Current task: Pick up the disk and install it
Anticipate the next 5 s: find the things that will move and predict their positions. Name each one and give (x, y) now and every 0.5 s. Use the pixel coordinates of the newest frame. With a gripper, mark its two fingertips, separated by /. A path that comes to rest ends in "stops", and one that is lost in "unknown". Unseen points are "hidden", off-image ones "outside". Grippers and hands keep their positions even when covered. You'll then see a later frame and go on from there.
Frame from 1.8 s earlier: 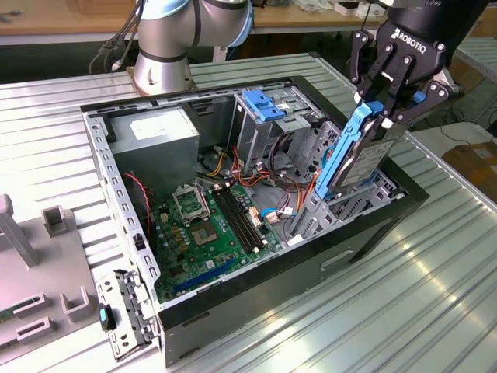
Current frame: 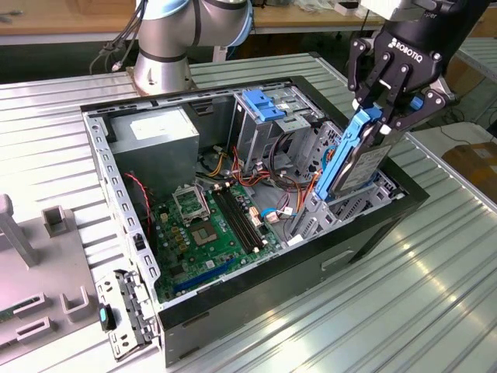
hard disk in blue caddy: (365, 150) (364, 152) (363, 154) (362, 156) (361, 158) (360, 159) (359, 161) (358, 162) (357, 164) stops
gripper: (359, 128)/(374, 141) (359, 129)/(373, 142) (357, 132)/(371, 145) (356, 135)/(370, 147) (355, 136)/(369, 149) (353, 138)/(367, 151) (352, 140)/(366, 153) (352, 141)/(366, 154) (352, 141)/(365, 154) (350, 144)/(364, 156) (349, 145)/(363, 158)

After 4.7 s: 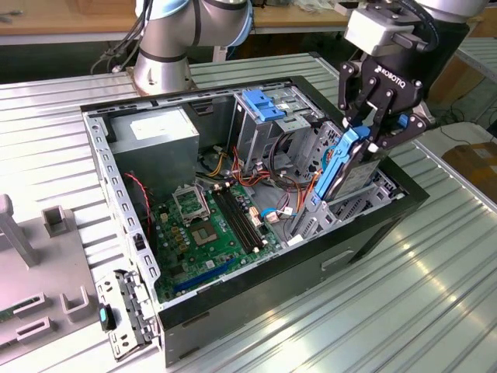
hard disk in blue caddy: (356, 166) (355, 167) (354, 169) (353, 170) (352, 171) (352, 173) (351, 174) (350, 175) (350, 176) stops
gripper: (350, 144)/(363, 157) (349, 146)/(362, 159) (348, 148)/(361, 160) (347, 150)/(360, 163) (346, 152)/(359, 164) (345, 153)/(358, 166) (345, 155)/(358, 167) (344, 156)/(357, 169) stops

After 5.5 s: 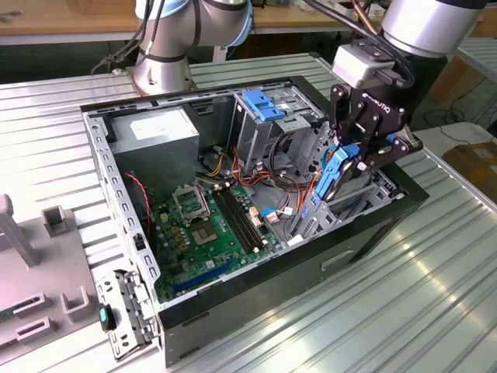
hard disk in blue caddy: (347, 180) (346, 181) (345, 183) (345, 183) (334, 200) (329, 207) stops
gripper: (341, 161)/(354, 173) (340, 163)/(353, 175) (339, 164)/(352, 177) (339, 164)/(352, 177) (338, 162)/(353, 178) (340, 165)/(351, 177) (349, 170)/(350, 170) (349, 170)/(350, 170) (349, 170)/(350, 170) (356, 167)/(357, 168) (362, 165)/(363, 166)

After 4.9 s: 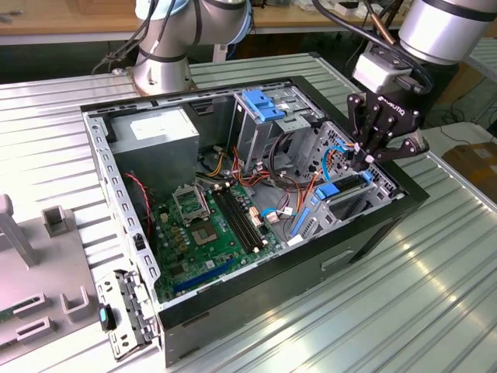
gripper: (360, 166)/(361, 166) (369, 163)/(370, 163) (371, 162)/(372, 162) (372, 161)/(373, 162) (372, 158)/(374, 160) (368, 150)/(381, 158) (368, 150)/(381, 157) stops

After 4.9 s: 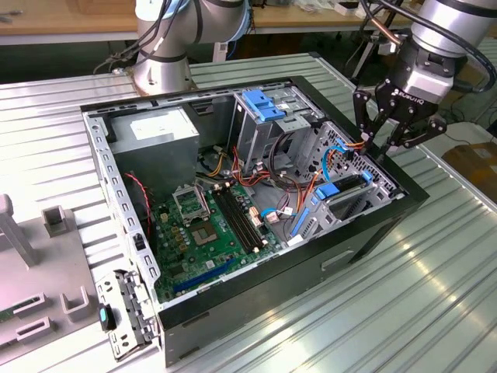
gripper: (367, 149)/(380, 155) (366, 148)/(379, 153) (370, 147)/(383, 151) (370, 147)/(383, 150) (369, 146)/(383, 148) (369, 145)/(382, 147) (367, 144)/(380, 145) stops

